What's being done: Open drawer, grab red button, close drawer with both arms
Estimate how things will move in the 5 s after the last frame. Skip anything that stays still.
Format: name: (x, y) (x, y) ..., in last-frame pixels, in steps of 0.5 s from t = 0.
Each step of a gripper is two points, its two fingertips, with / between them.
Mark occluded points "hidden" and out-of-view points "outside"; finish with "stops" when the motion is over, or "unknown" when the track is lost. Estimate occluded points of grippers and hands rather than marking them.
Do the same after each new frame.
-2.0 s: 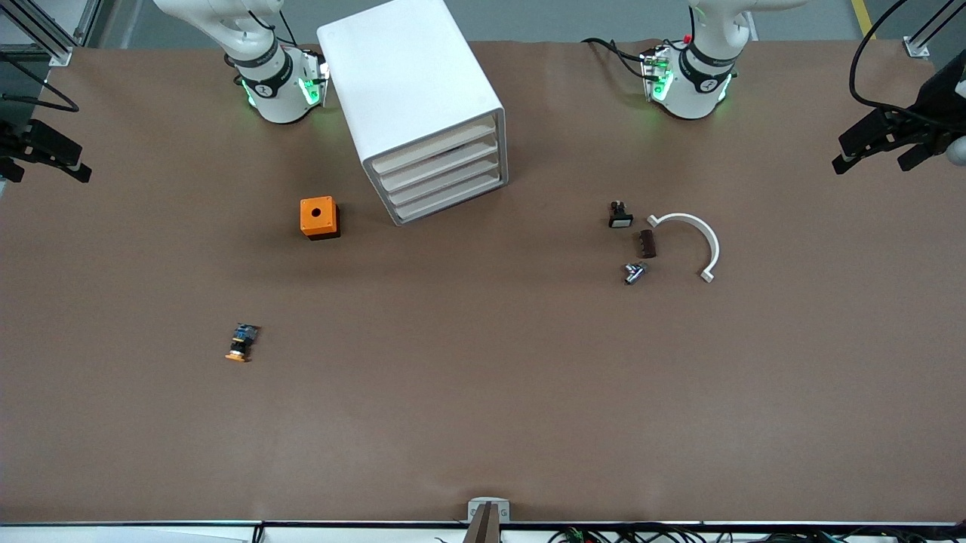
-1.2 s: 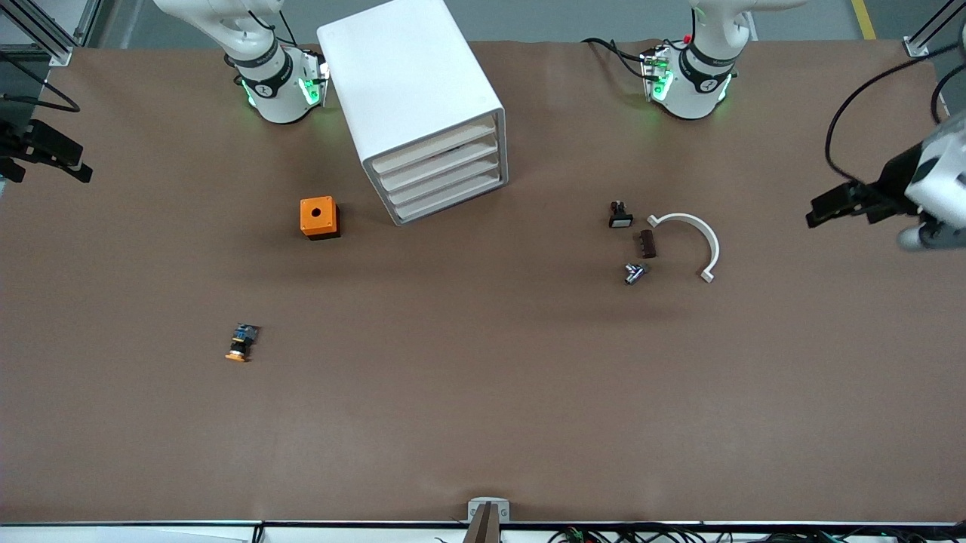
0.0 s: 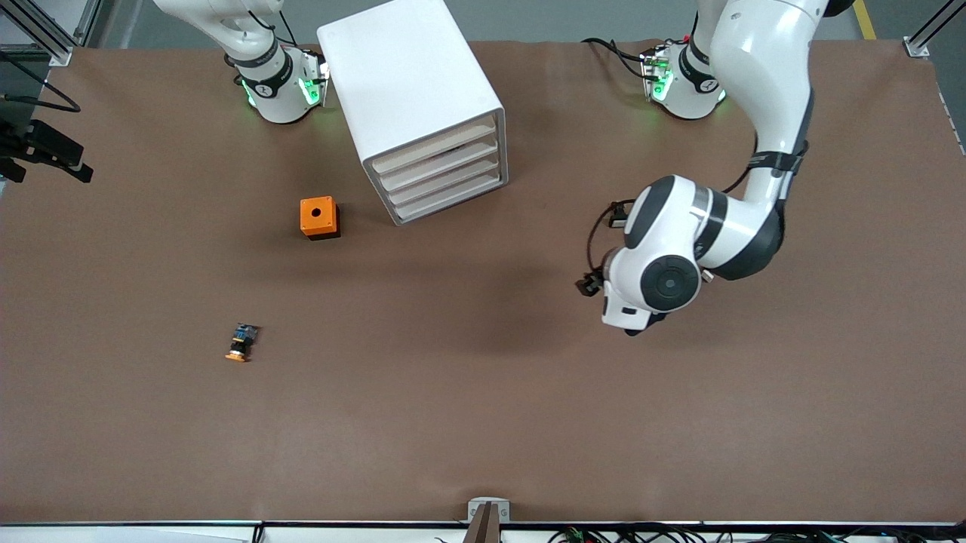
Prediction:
white drawer: (414, 94) (414, 94) (414, 94) (414, 94) (414, 94) (414, 94) (414, 94) (414, 94) (419, 104) (431, 134) (437, 149)
robot's left gripper: (591, 276)/(628, 251) (522, 263)/(540, 222) (496, 252)/(498, 213) (475, 209)/(475, 179) (476, 182)/(476, 166) (478, 161)/(477, 148) (474, 151)/(473, 140) (472, 144)/(471, 138) (474, 146)/(473, 143) (482, 161)/(482, 158) (490, 175)/(489, 172)
robot's right gripper: (26, 177)/(89, 177) (26, 177)/(89, 177) (26, 177)/(89, 177) (26, 177)/(89, 177) (26, 177)/(89, 177) (26, 177)/(89, 177) (16, 178)/(81, 178) (29, 198)/(91, 198) (71, 242)/(128, 243) (137, 236)/(185, 248) (286, 216)/(328, 242)

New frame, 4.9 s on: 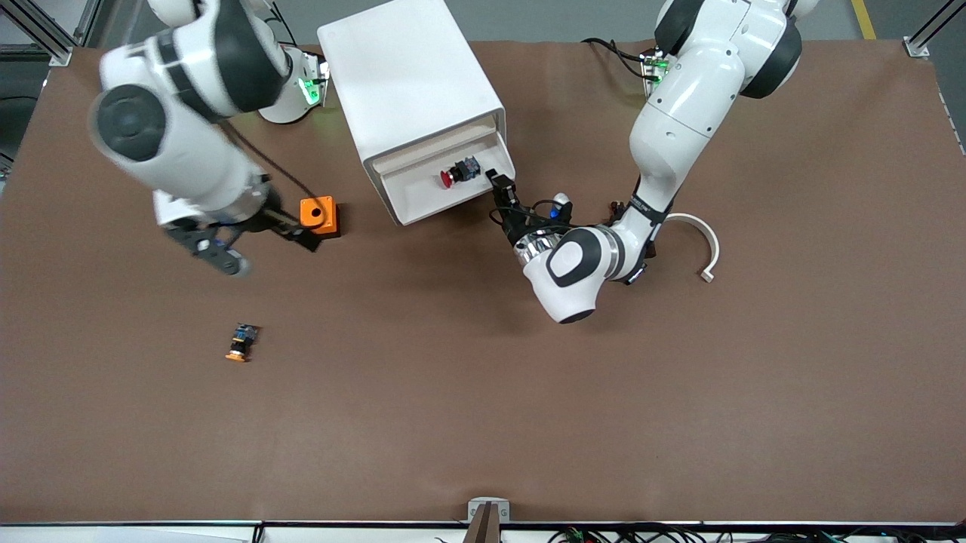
white drawer: (436, 146) (444, 166) (450, 180) (450, 180) (450, 180) (450, 180) (450, 180) (450, 180) (450, 180) (450, 180) (445, 170)
red push button: (460, 172) (470, 191) (475, 204) (475, 205) (475, 205) (474, 210) (430, 246) (332, 306) (281, 343) (283, 351) (289, 350)
robot's left gripper: (488, 173)/(488, 170) (498, 193)/(498, 190) (506, 209)/(506, 204) (503, 237)/(512, 208) (531, 282)/(549, 244) (528, 293)/(553, 256) (529, 317)/(560, 285) (516, 318)/(552, 291) (492, 310)/(531, 287) (465, 281)/(502, 262) (443, 253)/(480, 235)
robot's right gripper: (269, 219)/(311, 244) (392, 205)/(426, 235) (438, 185)/(466, 217) (460, 187)/(486, 218) (465, 187)/(488, 215) (475, 196)/(486, 210) (429, 232)/(444, 244) (311, 306)/(330, 312) (267, 338)/(284, 341) (276, 346)/(292, 349) (283, 344)/(299, 347)

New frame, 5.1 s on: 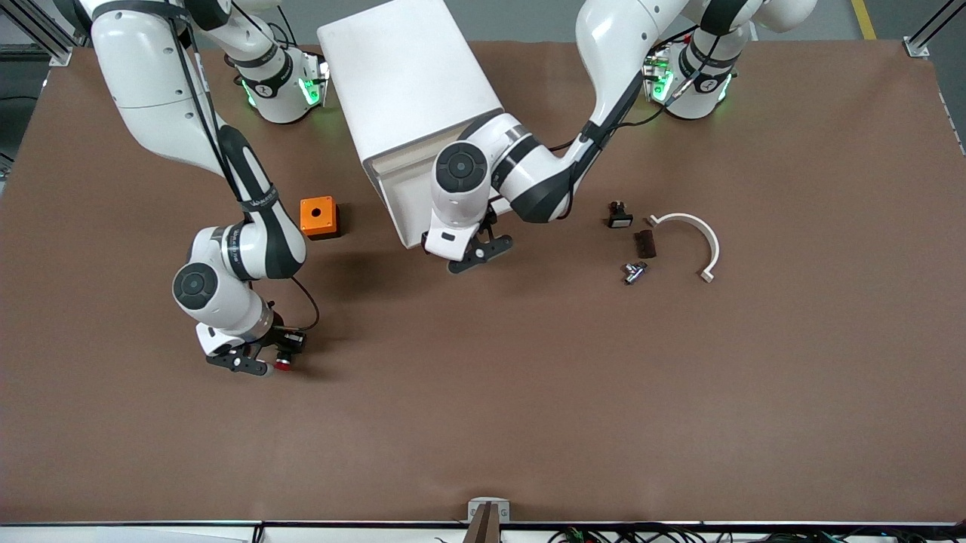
white drawer: (444, 167) (427, 129) (416, 99) stops
robot's left gripper: (439, 248)/(477, 230) (420, 209)/(457, 194) (417, 197)/(453, 180) (416, 192)/(450, 173) (421, 196)/(455, 176) (468, 231)/(507, 209) (613, 200)/(667, 184) (770, 176)/(829, 170) (819, 195)/(880, 190) (855, 220)/(917, 214) (868, 221)/(931, 215)
robot's right gripper: (283, 344)/(299, 347) (283, 344)/(299, 347) (284, 344)/(300, 347) (285, 341)/(305, 344) (259, 323)/(299, 330) (172, 276)/(221, 278) (76, 243)/(132, 244) (64, 246)/(121, 246) (37, 239)/(99, 240) (30, 194)/(93, 197) (29, 188)/(94, 191)

